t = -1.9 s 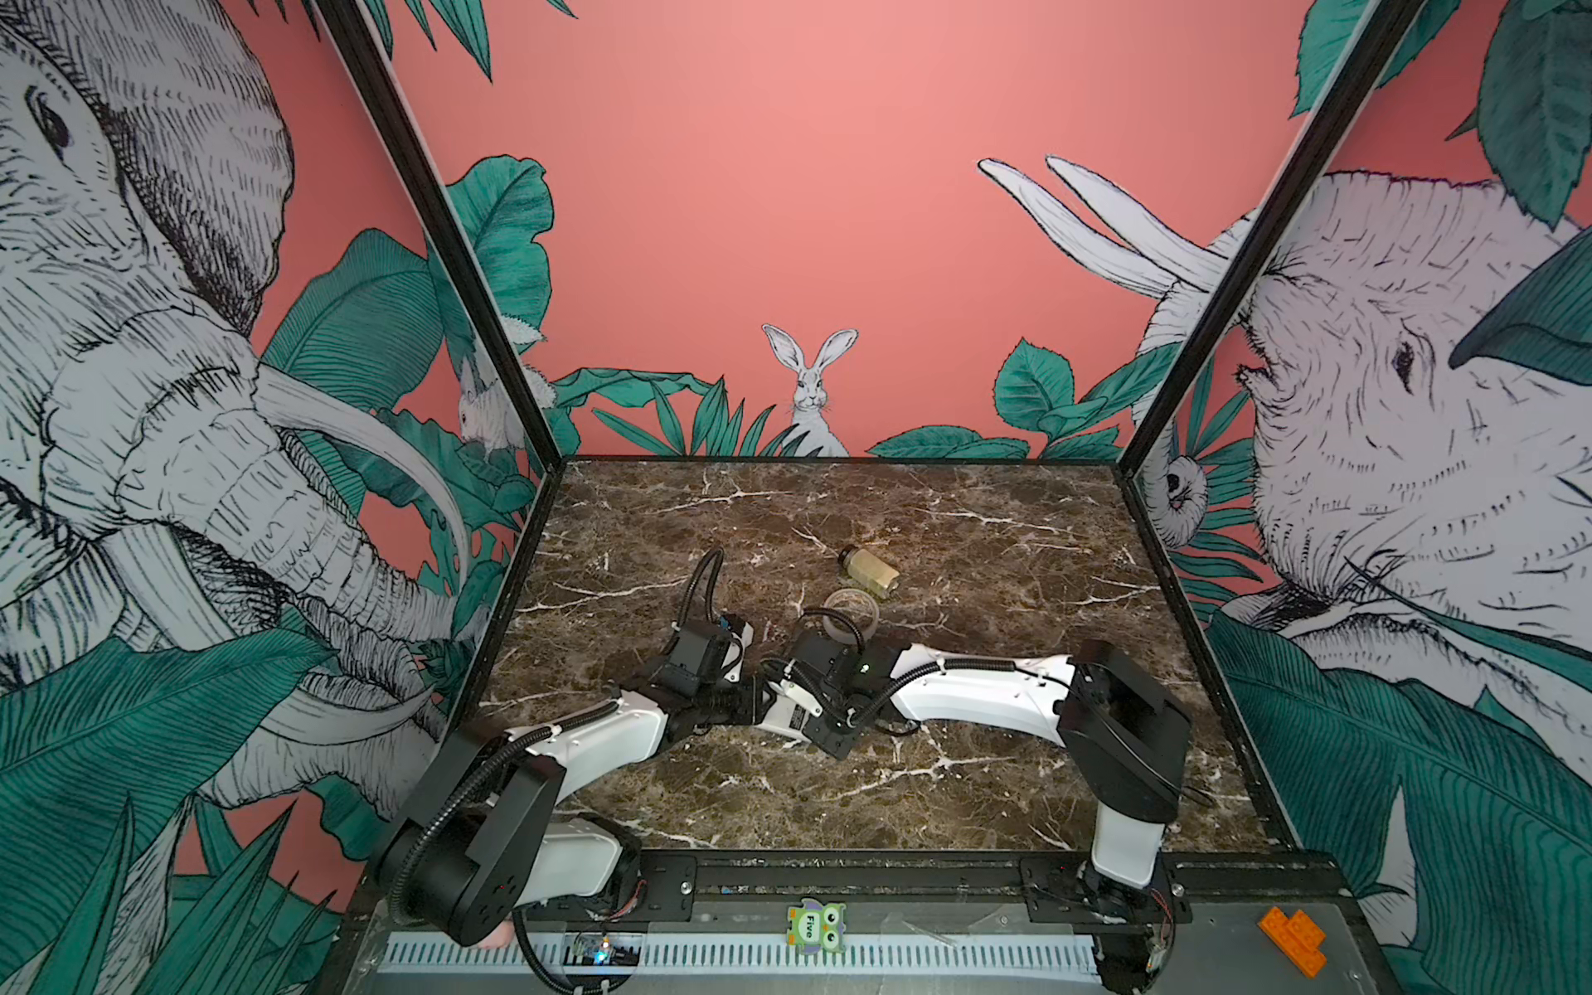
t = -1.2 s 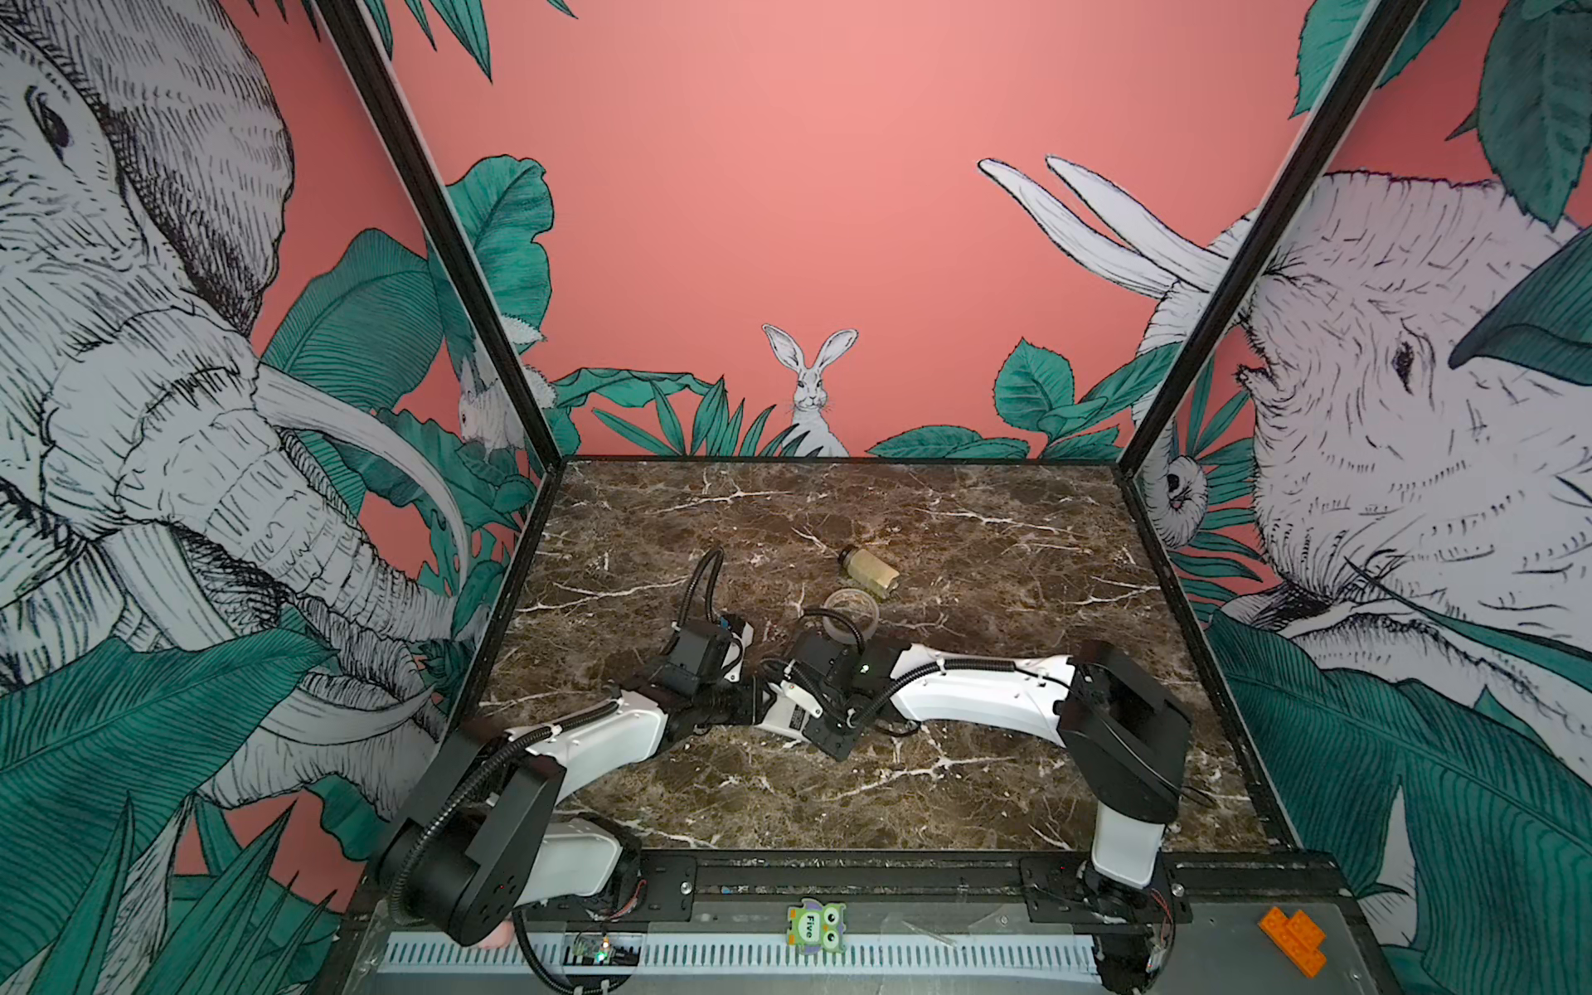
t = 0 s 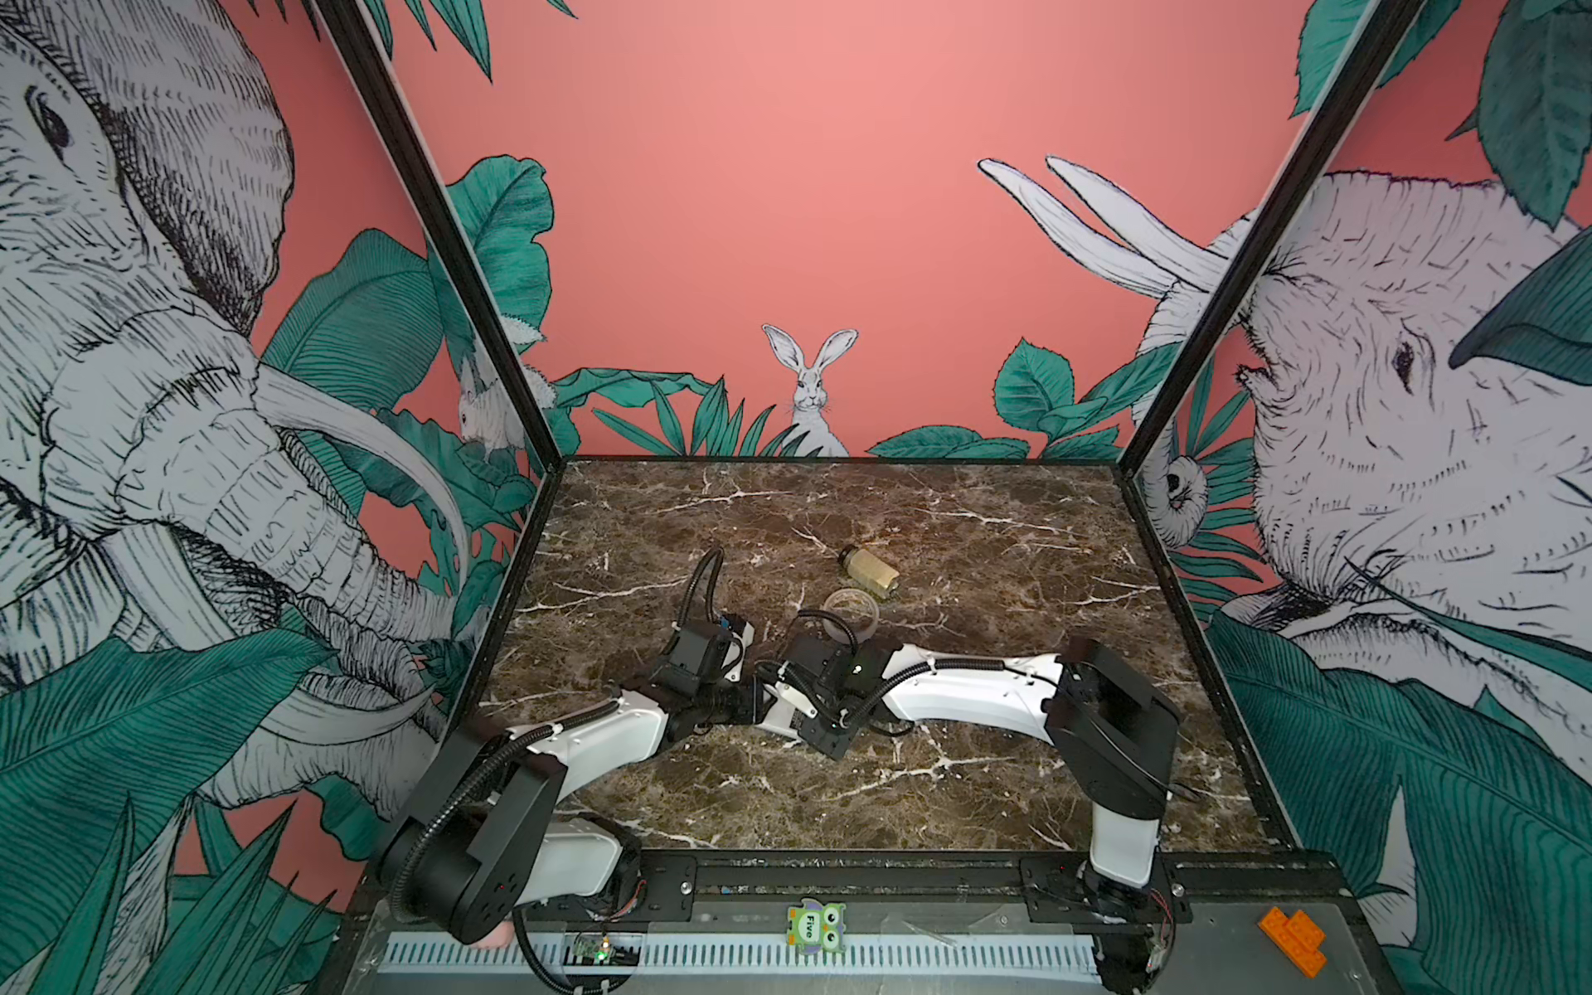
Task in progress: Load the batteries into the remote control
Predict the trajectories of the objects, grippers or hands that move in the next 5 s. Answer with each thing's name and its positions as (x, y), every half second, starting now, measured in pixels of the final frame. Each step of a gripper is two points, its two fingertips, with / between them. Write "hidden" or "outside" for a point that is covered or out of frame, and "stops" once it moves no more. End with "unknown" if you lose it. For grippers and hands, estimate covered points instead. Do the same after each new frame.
robot's right gripper: (820, 732)/(823, 727) (821, 734)/(827, 724) (824, 739)/(829, 731) (829, 739)/(831, 735) (829, 737)/(829, 736) (829, 737)/(832, 732) (846, 723)/(865, 698) (888, 718)/(924, 684) (887, 727)/(923, 693) (880, 730)/(917, 699) (870, 746)/(906, 713)

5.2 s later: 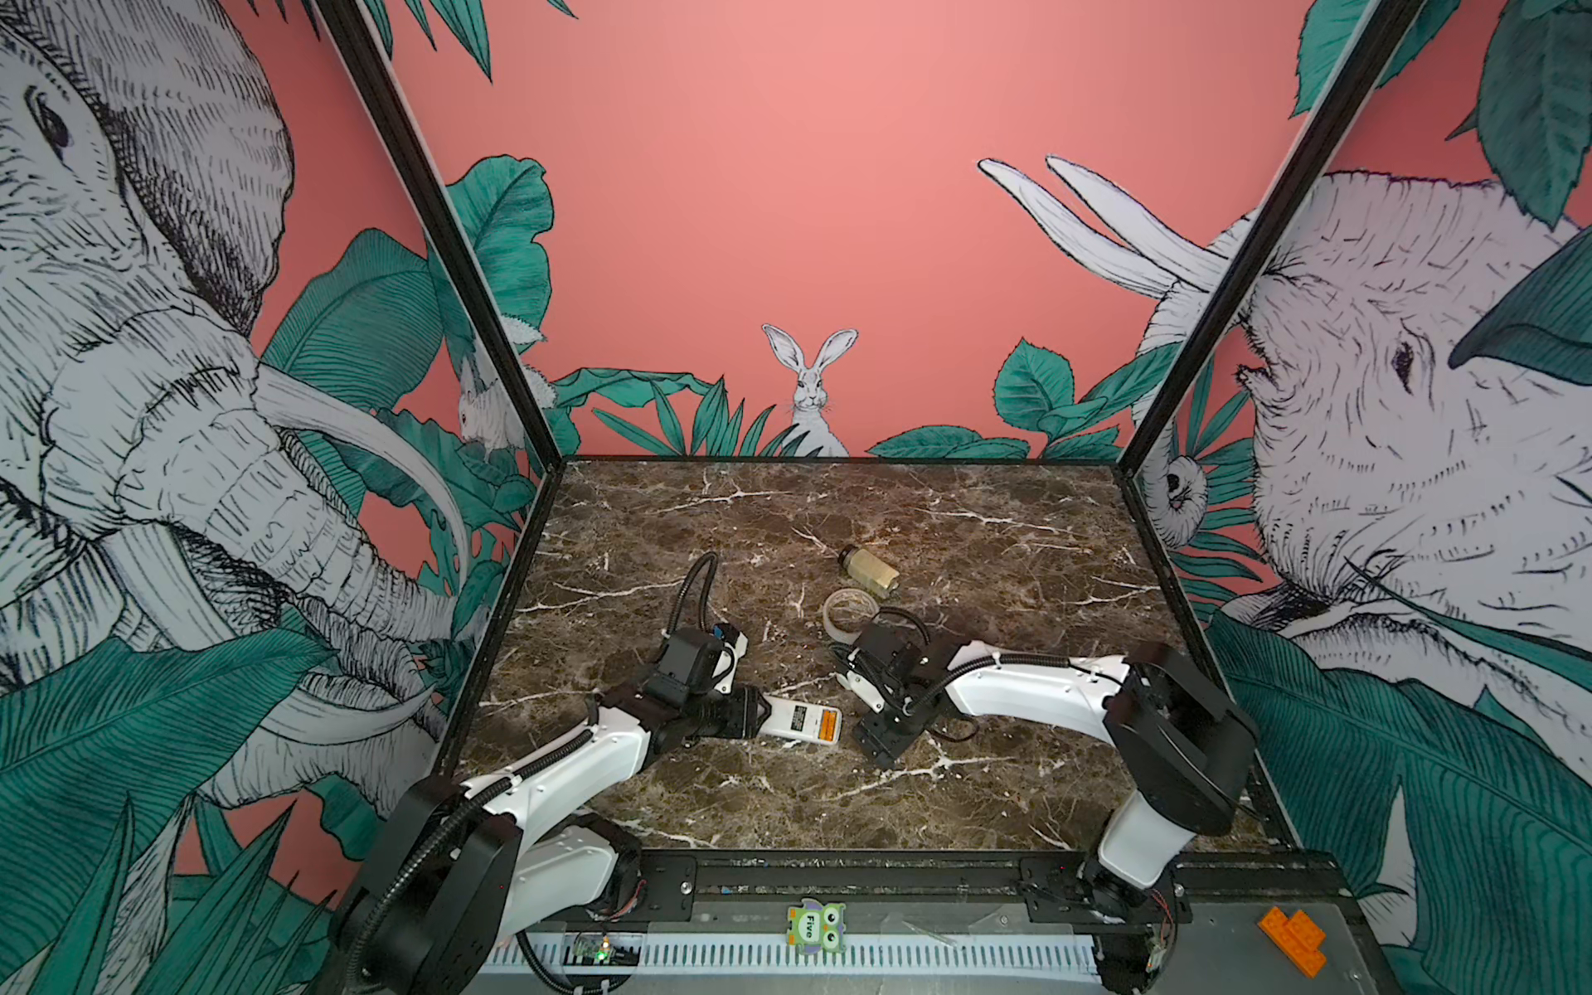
robot's right gripper: (865, 753)/(901, 719) (867, 756)/(901, 718) (860, 741)/(877, 689) (871, 743)/(877, 688) (882, 742)/(880, 692) (889, 741)/(887, 692) (890, 735)/(888, 696) (888, 727)/(887, 699) (885, 727)/(887, 702) (867, 730)/(873, 705) (830, 720)/(837, 694)

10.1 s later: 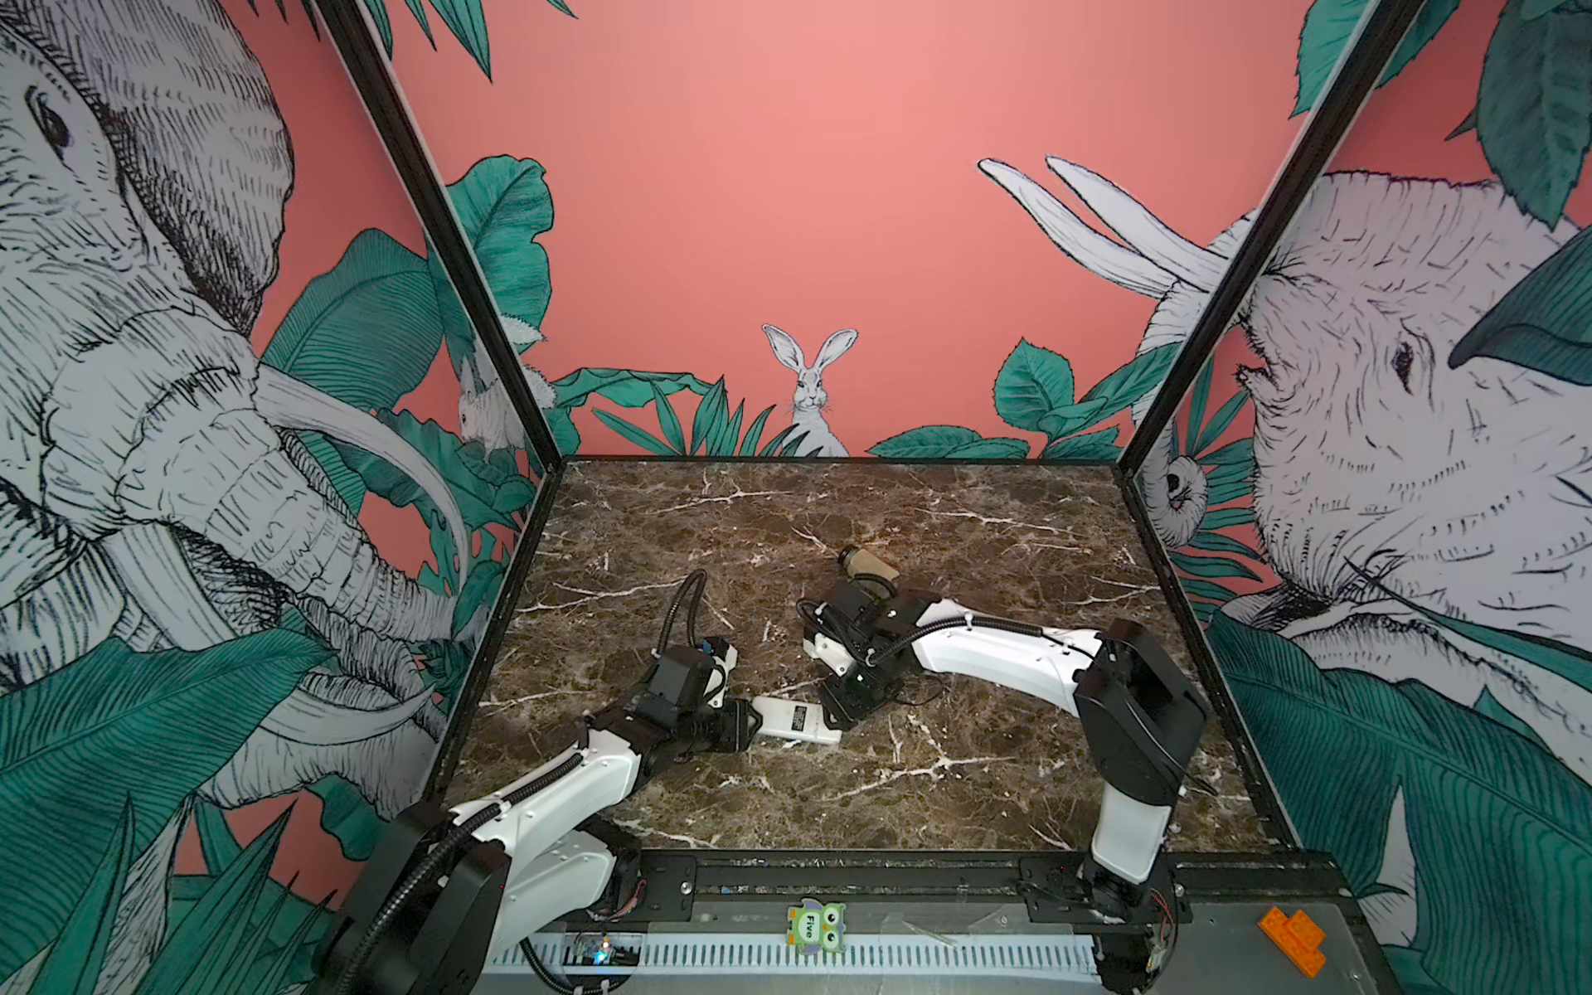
robot's left gripper: (735, 718)/(758, 718) (736, 719)/(758, 719) (737, 719)/(758, 719) (741, 722)/(759, 722) (747, 725)/(761, 723) (748, 723)/(760, 721) (730, 723)/(757, 719) (675, 675)/(734, 669) (594, 654)/(664, 643) (551, 642)/(617, 627) (586, 614)/(648, 610)
robot's right gripper: (827, 724)/(851, 711) (832, 732)/(849, 723) (831, 733)/(845, 726) (829, 732)/(841, 726) (826, 731)/(838, 726) (825, 732)/(839, 726) (823, 718)/(845, 705) (878, 674)/(912, 650) (940, 638)/(999, 613) (1016, 604)/(1085, 604) (1013, 607)/(1077, 604)

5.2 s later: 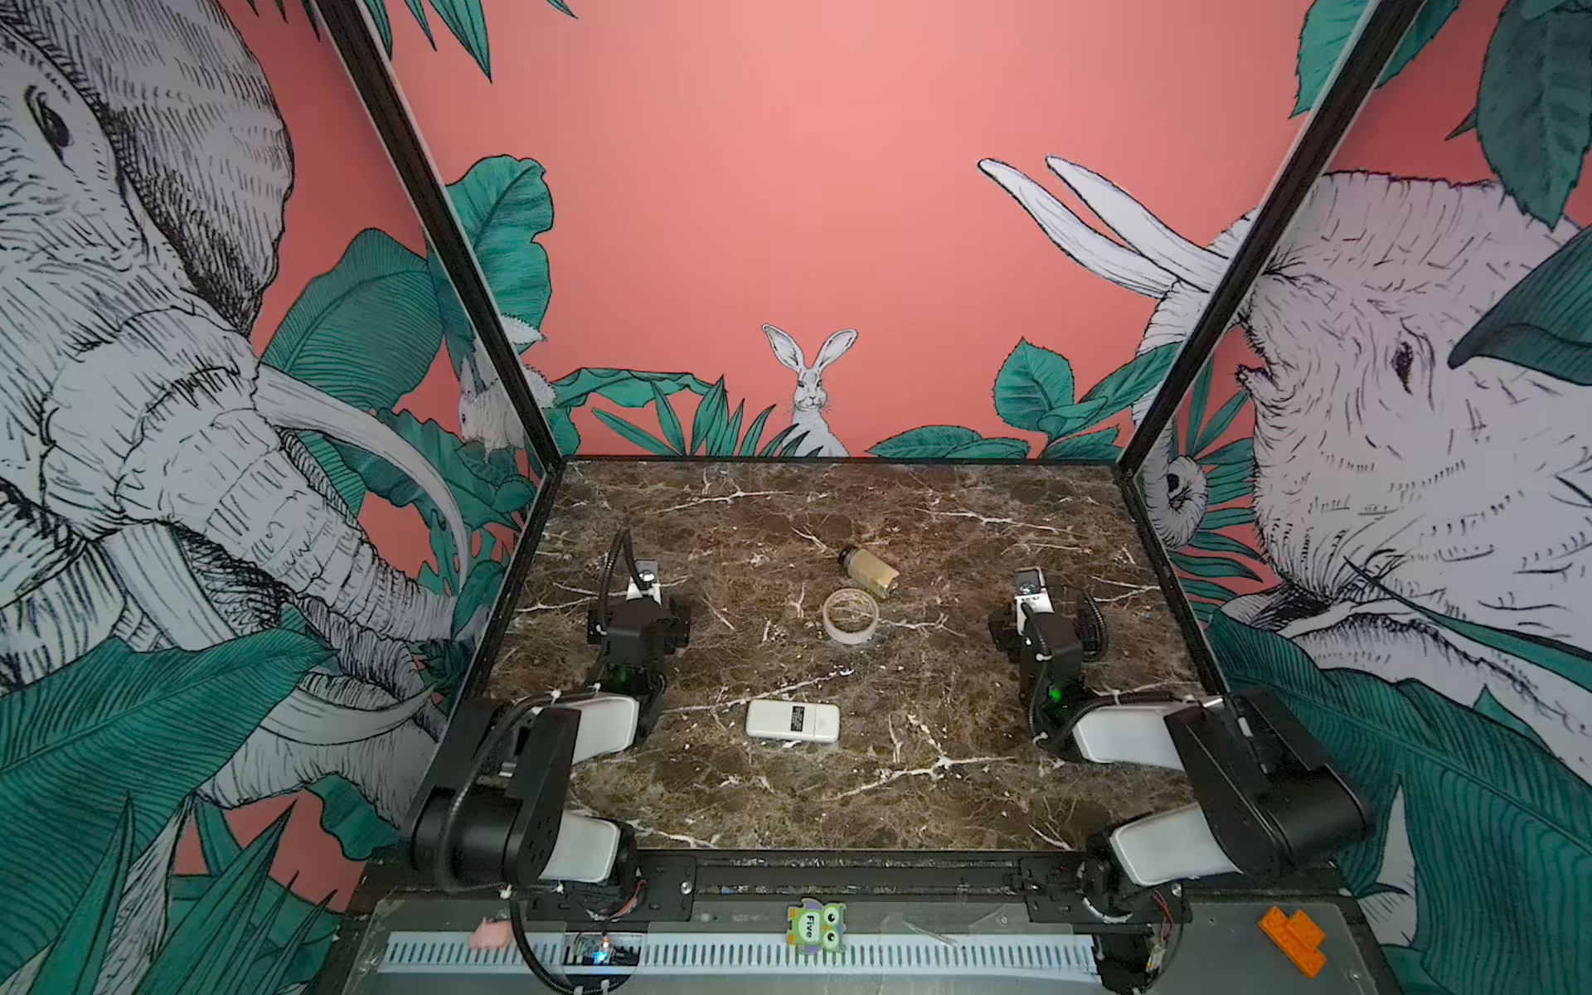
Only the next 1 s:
robot's right gripper: (1011, 602)/(1073, 597) (1053, 584)/(1115, 593) (1042, 587)/(1104, 596)

